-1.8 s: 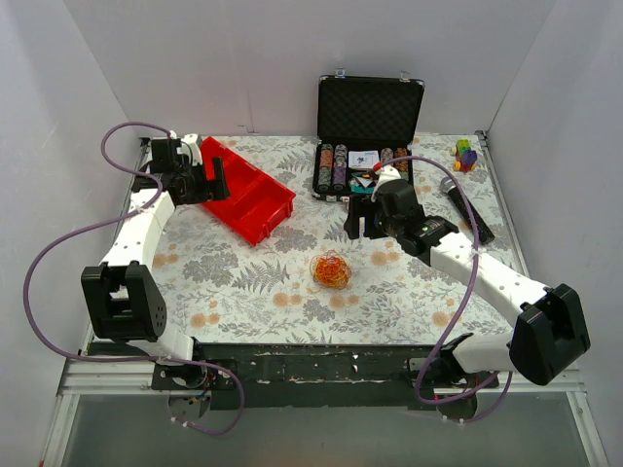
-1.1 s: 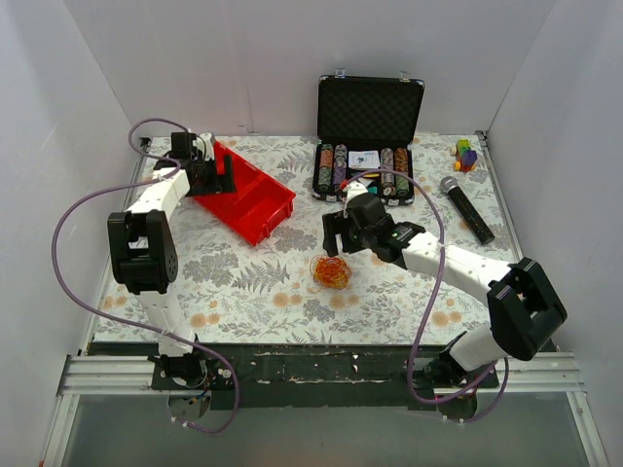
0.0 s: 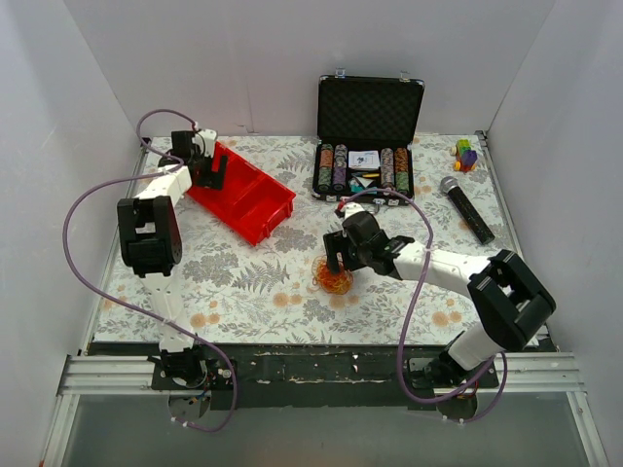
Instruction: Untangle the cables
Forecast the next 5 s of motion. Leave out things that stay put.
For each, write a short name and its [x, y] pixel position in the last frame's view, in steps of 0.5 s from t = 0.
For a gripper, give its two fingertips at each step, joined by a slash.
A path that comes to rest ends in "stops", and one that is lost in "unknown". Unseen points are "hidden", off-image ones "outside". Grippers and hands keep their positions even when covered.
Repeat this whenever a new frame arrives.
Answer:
red three-compartment bin: [241, 192] [245, 200] [263, 228] [274, 233] [285, 237] stops
orange cable bundle: [332, 275] [338, 282] [341, 288] [342, 295] [340, 302] [331, 308] [327, 311] [326, 308] [329, 311] stops
thin yellow cable: [330, 274] [335, 281] [339, 287] [339, 294] [337, 301] [328, 306] [325, 309] [323, 306] [326, 309] [330, 312] [329, 307]
thin yellow cable: [333, 276] [339, 283] [342, 290] [343, 297] [341, 304] [332, 309] [328, 312] [327, 310] [330, 313] [333, 315] [335, 313]
robot's left gripper: [192, 178]/[221, 184] [205, 200]/[222, 204] [226, 234]/[241, 239] [239, 245]/[249, 247] [259, 253]/[276, 255] [259, 245]/[285, 258] [281, 257]/[293, 273] [295, 281]/[303, 296] [302, 290]/[311, 308] [306, 300]/[312, 320] [303, 286]/[309, 304]
robot's right gripper: [328, 265]/[352, 257] [334, 272]/[351, 266] [336, 278]/[350, 274] [335, 284]/[347, 280] [334, 296]/[346, 291] [323, 301]/[331, 294] [307, 287]/[313, 279] [326, 298]/[340, 285] [332, 302]/[337, 298] [338, 304]/[340, 303] [344, 304]/[344, 304]

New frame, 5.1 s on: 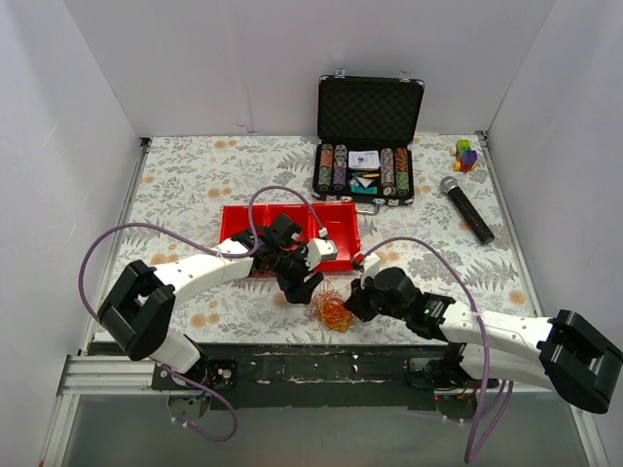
thin yellow cable: [329, 306] [329, 299] [329, 293] [329, 286] [329, 200] [312, 134] [279, 217] [257, 229] [264, 227] [271, 229] [253, 220]
robot's left gripper: [302, 285]/[309, 302] [305, 294]/[311, 306] [312, 291]/[313, 292] [311, 256]/[312, 257] [314, 193]/[316, 195] [284, 115]/[286, 117] [259, 194]/[261, 195] [232, 212]/[234, 212] [242, 211]/[244, 212] [250, 214]/[252, 215] [228, 203]/[230, 203]

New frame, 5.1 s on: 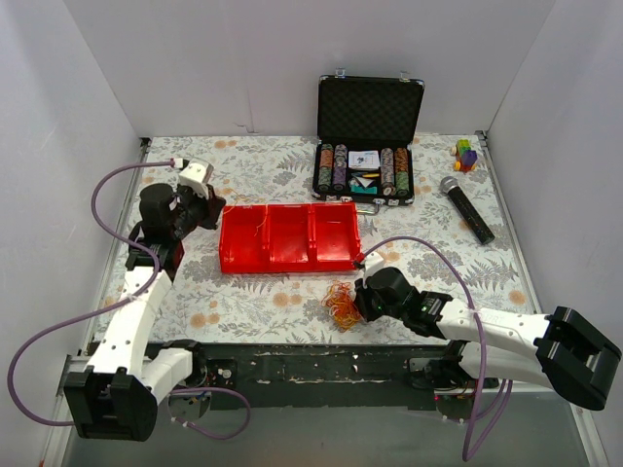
thin yellow cable: [248, 218] [237, 223] [255, 238] [255, 241] [246, 238] [247, 241] [242, 243] hidden [242, 240] [242, 240] hidden
robot's left gripper: [224, 200]/[226, 201] [214, 207]/[216, 207] [249, 227]/[250, 228] [238, 225]/[239, 226] [226, 228]/[228, 228] [243, 232]/[247, 235] [234, 215]/[259, 231] [301, 264]/[312, 286] [329, 274]/[338, 295] [334, 285]/[336, 290] [338, 266]/[338, 268]

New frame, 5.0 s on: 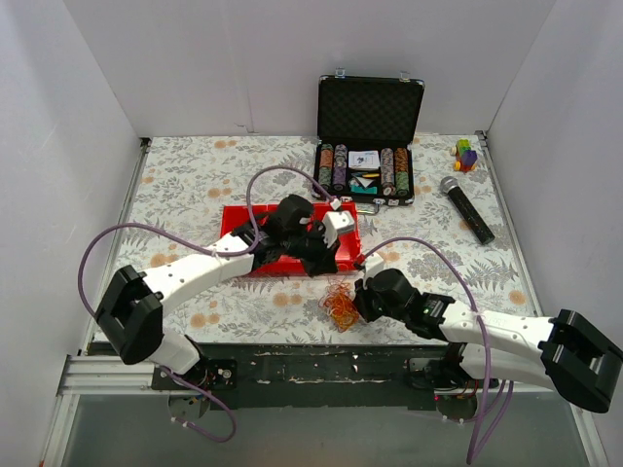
orange cable bundle: [340, 306] [341, 305] [338, 302] [333, 300] [334, 299] [336, 299] [337, 299] [337, 299] [337, 299] [336, 299] [330, 298]
thin yellow cable: [339, 303] [337, 275] [334, 226] [343, 212] [328, 264] [329, 274] [330, 275] [332, 277] [335, 278] [337, 277] [337, 262]
robot's left gripper: [337, 269]/[337, 271] [335, 236]/[336, 237] [328, 166]/[329, 168] [301, 98]/[305, 102] [284, 92]/[289, 98] [314, 230]/[323, 256] [342, 237]/[348, 263] [337, 261]/[346, 276] [333, 265]/[341, 275] [338, 271]/[339, 272] [337, 250]/[338, 252]
robot's right gripper: [352, 304]/[352, 304] [351, 305]/[351, 305] [349, 303]/[349, 303] [345, 298]/[346, 297] [344, 292]/[357, 284] [348, 290]/[360, 283] [362, 289]/[374, 284] [364, 290]/[376, 285] [364, 290]/[376, 285] [363, 290]/[375, 285] [351, 288]/[366, 281]

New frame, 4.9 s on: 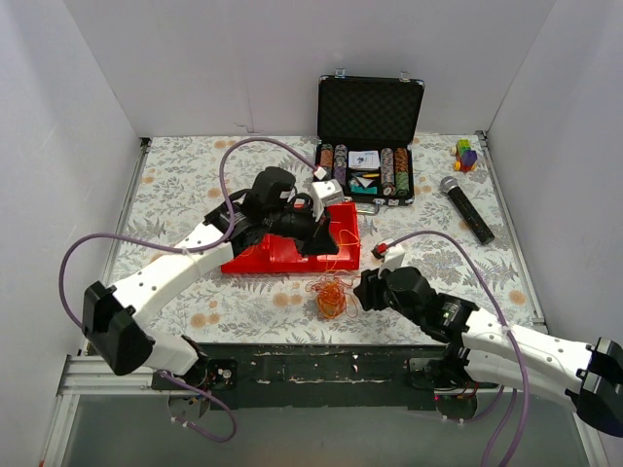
orange cable bundle: [331, 298] [326, 299] [317, 292] [313, 291] [314, 296] [314, 300] [317, 302] [319, 301] [321, 300] stops
thin yellow cable: [338, 263] [333, 259] [329, 250] [329, 245] [337, 216] [346, 179] [314, 175] [237, 110] [258, 183] [262, 226] [264, 241]
robot's left gripper: [338, 251]/[339, 252] [335, 247]/[335, 248] [332, 231]/[333, 233] [333, 232]/[334, 233] [335, 215]/[336, 216] [334, 161]/[336, 163] [274, 111]/[277, 113] [223, 75]/[226, 76] [233, 134]/[236, 135] [253, 181]/[255, 182] [236, 189]/[238, 189]
robot's right gripper: [354, 289]/[368, 282] [328, 285]/[345, 272] [327, 292]/[343, 278] [306, 280]/[320, 266] [303, 281]/[307, 277] [306, 293]/[314, 284] [314, 296]/[322, 287] [321, 300]/[330, 290] [323, 299]/[332, 290] [325, 298]/[335, 290] [328, 299]/[338, 291]

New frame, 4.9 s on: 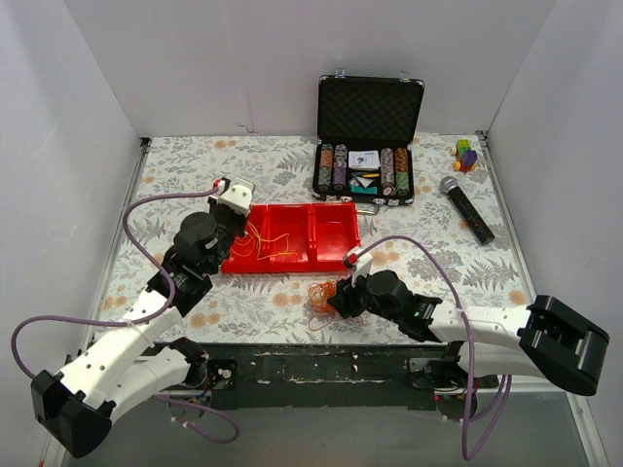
thin yellow cable: [265, 242] [261, 238] [257, 234] [254, 232] [241, 230] [243, 239] [248, 245] [249, 246] [249, 247] [249, 249] hidden
robot's left gripper: [243, 194]/[245, 195] [232, 166]/[234, 167] [229, 174]/[231, 174] [228, 191]/[230, 192] [215, 180]/[217, 180] [222, 196]/[224, 196] [249, 211]/[251, 212] [249, 221]/[251, 221] [253, 227]/[254, 228] [250, 225]/[257, 229] [255, 211]/[274, 224]

